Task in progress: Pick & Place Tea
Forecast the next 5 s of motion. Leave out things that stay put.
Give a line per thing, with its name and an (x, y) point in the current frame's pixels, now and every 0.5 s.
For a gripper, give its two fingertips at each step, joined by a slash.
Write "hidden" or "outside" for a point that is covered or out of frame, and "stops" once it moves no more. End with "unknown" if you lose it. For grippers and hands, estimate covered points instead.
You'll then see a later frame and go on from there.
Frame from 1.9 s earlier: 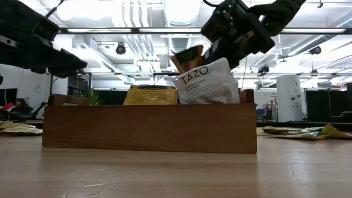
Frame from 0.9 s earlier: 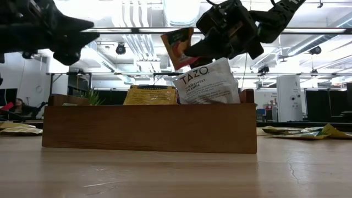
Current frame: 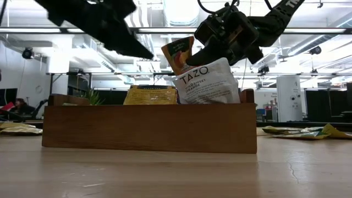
orange Mango Magic tea packet: (181, 58) (182, 60) (182, 60) (174, 62) (152, 40) (147, 54) (147, 77) (147, 101) (140, 96) (136, 93) (138, 97)
robot's left gripper: (154, 48)/(152, 46) (171, 48)/(169, 45) (179, 50)/(178, 50) (169, 49)/(169, 49) (148, 21)/(148, 21) (137, 33)/(137, 33) (143, 62)/(143, 62) (139, 89)/(139, 89) (131, 76)/(129, 73) (139, 83)/(130, 68) (126, 84)/(118, 71)
robot's right gripper: (185, 63)/(185, 64) (185, 65)/(185, 65) (186, 66)/(186, 67) (188, 66)/(185, 69) (190, 51)/(186, 59) (195, 58)/(192, 65) (203, 34)/(199, 42) (211, 31)/(207, 39) (212, 34)/(208, 42) (215, 27)/(210, 34) (239, 11)/(233, 18)

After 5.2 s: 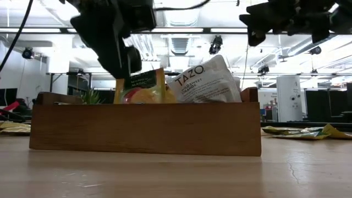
robot's left gripper: (130, 71)/(123, 57) (143, 41)/(139, 30) (146, 17)/(141, 6) (122, 19)/(117, 9) (114, 12)/(107, 1) (113, 23)/(106, 13) (107, 35)/(102, 29) (96, 61)/(93, 56) (79, 61)/(74, 54) (61, 94)/(55, 92) (53, 96)/(45, 100)
robot's right gripper: (244, 11)/(238, 18) (255, 22)/(249, 28) (281, 8)/(272, 14) (291, 2)/(281, 8) (279, 41)/(272, 46) (283, 52)/(277, 56) (283, 56)/(276, 58) stops

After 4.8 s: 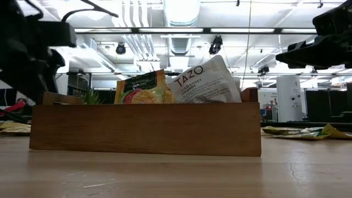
green and yellow tea packet: (20, 129) (20, 129) (20, 129) (20, 129) (21, 129) (37, 117) (85, 79) (88, 53) (80, 45) (71, 29) (89, 44)
robot's left gripper: (56, 98)/(49, 99) (33, 108)/(23, 114) (34, 109)/(23, 116) (32, 123)/(23, 131) (34, 132)/(29, 139) (57, 121)/(57, 121) (92, 58)/(92, 58) (89, 20)/(89, 20) (76, 10)/(76, 10) outside (82, 9)/(82, 9)

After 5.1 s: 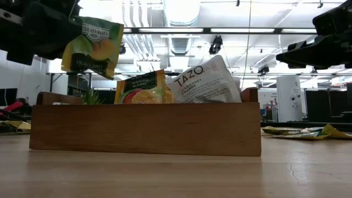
orange Mango Magic tea packet: (140, 100) (141, 102) (151, 103) (150, 102) stops
green and yellow tea packet: (92, 47) (95, 72) (102, 102) (100, 102) (99, 103) (99, 103) (100, 104) (99, 103) (102, 101) (105, 109) (105, 112)
wooden tea box: (146, 125) (146, 125) (152, 125) stops
robot's left gripper: (85, 16)/(85, 16) (89, 42)/(89, 42) (101, 78)/(101, 78) (102, 79)/(102, 79) (105, 79)/(105, 79) (106, 80)/(106, 80) (106, 81)/(106, 81) (103, 82)/(100, 80) (119, 84)/(108, 75) (110, 59)/(97, 44) (131, 29)/(125, 20)

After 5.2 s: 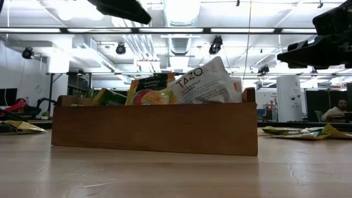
orange Mango Magic tea packet: (150, 100) (150, 100) (150, 100) (150, 100) (150, 100) (150, 100) (150, 101) (151, 102) (157, 102) (172, 101) (186, 101)
green and yellow tea packet: (105, 112) (105, 112) (105, 112) (105, 112) (104, 112) (100, 111) (96, 107) (102, 106) (107, 107) (111, 101) (123, 95)
wooden tea box: (155, 125) (155, 125) (155, 125) (155, 125) (155, 125) (155, 125) (154, 125) (155, 125) (162, 126) (179, 126) (196, 126)
white Tazo tea packet: (205, 92) (205, 92) (205, 92) (205, 92) (205, 92) (205, 92) (204, 92) (204, 92) (213, 91) (238, 89) (257, 87)
robot's left gripper: (151, 7)/outside (165, 5)/outside (128, 48)/(128, 38) (120, 71)/(120, 63) (119, 82)/(119, 80) (110, 87)/(109, 86) (107, 84)/(107, 84) (110, 84)/(110, 84) (112, 87)/(112, 87) (128, 65)/(128, 65) (128, 61)/(128, 61)

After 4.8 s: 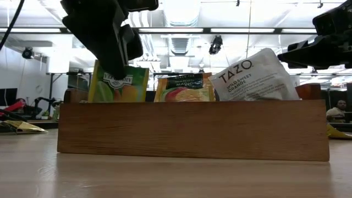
orange Mango Magic tea packet: (184, 101) (189, 101) (192, 101) stops
green and yellow tea packet: (118, 92) (132, 99) (138, 108) (143, 114) hidden hidden hidden hidden hidden hidden hidden
wooden tea box: (194, 126) (199, 126) (205, 126) (210, 125) stops
robot's left gripper: (128, 61)/(128, 61) (143, 71)/(143, 71) (141, 96)/(136, 92) (149, 93)/(144, 93) (148, 88)/(144, 87) (121, 80)/(120, 83) (68, 87)/(63, 94) (47, 114)/(44, 123) (32, 123)/(30, 132) (31, 123)/(28, 132) (27, 121)/(24, 130)

